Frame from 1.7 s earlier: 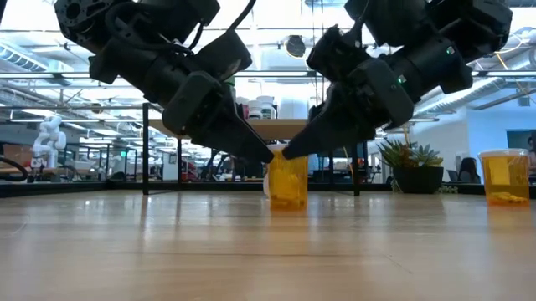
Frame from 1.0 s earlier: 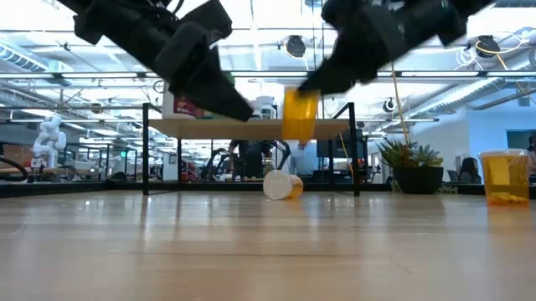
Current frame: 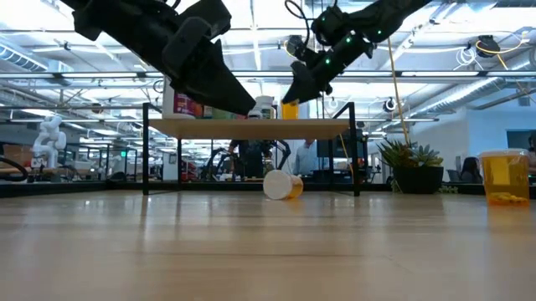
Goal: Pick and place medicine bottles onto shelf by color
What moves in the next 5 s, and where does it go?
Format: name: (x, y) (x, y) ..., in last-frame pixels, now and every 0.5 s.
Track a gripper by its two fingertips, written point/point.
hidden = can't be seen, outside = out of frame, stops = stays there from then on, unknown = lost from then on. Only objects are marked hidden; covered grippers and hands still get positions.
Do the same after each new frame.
robot's left gripper: (249, 113)/(255, 107) (254, 110)/(260, 100) (252, 110)/(258, 100) (247, 68)/(251, 50) outside (272, 36)/(284, 25) (315, 56)/(328, 44) (301, 84)/(315, 80) (263, 43)/(275, 40) (236, 65)/(249, 62) outside
robot's right gripper: (283, 101)/(290, 103) (284, 106)/(292, 109) (284, 105)/(292, 109) (284, 99)/(296, 104) (318, 70)/(325, 82) (347, 115)/(353, 125) (357, 99)/(355, 114) (360, 87)/(355, 106) (367, 96)/(360, 112) (366, 93)/(359, 110) (359, 79)/(354, 104)

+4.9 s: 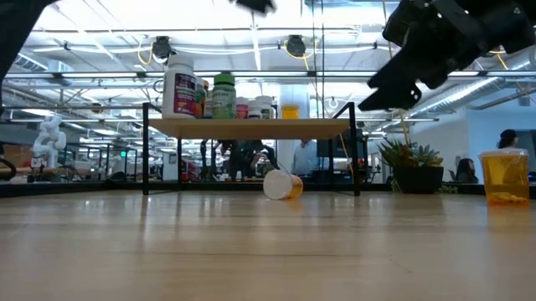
amber pill bottle with white cap: (283, 185) (283, 185) (283, 185) (283, 185) (283, 185) (285, 185) (288, 169) (289, 89) (288, 40) (285, 41) (281, 77)
robot's left gripper: (263, 22)/(272, 19) (217, 33)/(234, 24) (229, 24)/(243, 15) (209, 15)/(221, 2) (193, 67)/(196, 59) (200, 116)/(196, 114) (210, 142)/(206, 146) (227, 122)/(224, 117) (296, 77)/(297, 65) (301, 73)/(306, 59) (300, 84)/(303, 77)
robot's right gripper: (366, 87)/(359, 109) (353, 67)/(350, 98) (364, 41)/(346, 73) (338, 101)/(320, 110) (298, 169)/(282, 149) (291, 193)/(273, 173) (284, 195)/(275, 184) (276, 87)/(268, 90) (276, 20)/(269, 31) (276, 27)/(268, 40) (279, 38)/(268, 57)

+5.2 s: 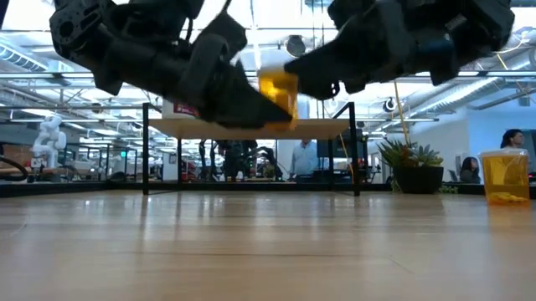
amber pill bottle with white cap: (278, 99) (272, 116) (271, 119) (287, 63) (294, 66) (289, 108) (290, 111) stops
robot's left gripper: (290, 121)/(293, 115) (279, 146)/(281, 143) (279, 145)/(282, 141) (273, 110)/(279, 95) (270, 118)/(276, 100) (268, 121)/(275, 105) (270, 118)/(277, 100) (271, 116)/(278, 98) (270, 117)/(278, 99) (269, 118)/(277, 100) (271, 113)/(277, 93)
robot's right gripper: (282, 65)/(273, 82) (267, 91)/(260, 98) (269, 99)/(264, 102) (284, 47)/(281, 56) (288, 55)/(293, 60) (282, 95)/(289, 97) (283, 97)/(291, 100) (283, 100)/(292, 102) (283, 99)/(292, 101) (297, 67)/(303, 71) (379, 63)/(379, 74)

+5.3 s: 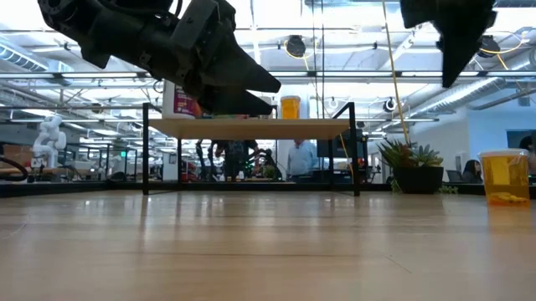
amber pill bottle with white cap: (505, 177) (508, 181) (511, 184) stops
robot's left gripper: (272, 110)/(279, 88) (276, 103)/(282, 81) (283, 93)/(294, 70) (334, 104)/(347, 90) (446, 100)/(469, 95) (491, 124)/(524, 128) (486, 137)/(518, 143) (445, 117)/(478, 118) (419, 96)/(446, 88) (355, 110)/(368, 108) (335, 137)/(345, 137)
robot's right gripper: (442, 81)/(444, 88) (490, 133)/(494, 131) (504, 157)/(504, 155) (460, 109)/(468, 120) (417, 3)/(414, 39) (421, 3)/(416, 38) (421, 15)/(416, 47) (444, 13)/(435, 46) (513, 92)/(503, 105) (516, 154)/(513, 157) (530, 187)/(526, 178)

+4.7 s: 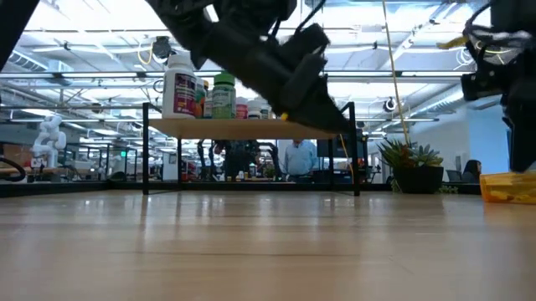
amber pill bottle with white cap: (513, 187) (508, 188) (448, 163) (422, 165) (411, 146) (401, 121) (379, 75) (355, 19) (357, 14) (358, 40) (340, 52)
robot's left gripper: (342, 126)/(353, 125) (335, 135)/(345, 137) (376, 117)/(379, 126) (400, 158)/(398, 189) (404, 155)/(404, 171) (391, 134)/(397, 140) (365, 81)/(369, 69) (348, 33)/(348, 15) (349, 13)/outside (349, 60)/(354, 43) (329, 106)/(342, 99)
robot's right gripper: (516, 170)/(515, 167) (532, 192)/(528, 184) (452, 159)/(452, 172) (428, 155)/(429, 176) (429, 161)/(428, 182) (407, 87)/(397, 116) (400, 36)/(383, 52) outside outside (358, 28)/(353, 42) (342, 40)/(341, 52)

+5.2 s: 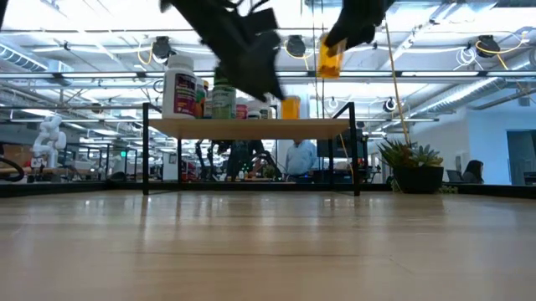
amber pill bottle with white cap: (331, 55) (291, 105) (291, 105) (291, 105) (291, 105) (291, 105) hidden hidden hidden (291, 105) (291, 105)
robot's left gripper: (273, 103)/(290, 102) (234, 72)/(246, 71) (233, 72)/(244, 72) (232, 66)/(244, 67) (319, 50)/(326, 32) outside outside outside outside outside outside
robot's right gripper: (327, 47)/(329, 56) (283, 96)/(291, 101) (284, 99)/(292, 104) (286, 79)/(297, 88) (350, 28)/(351, 51) (462, 8)/(441, 52) outside outside outside outside outside

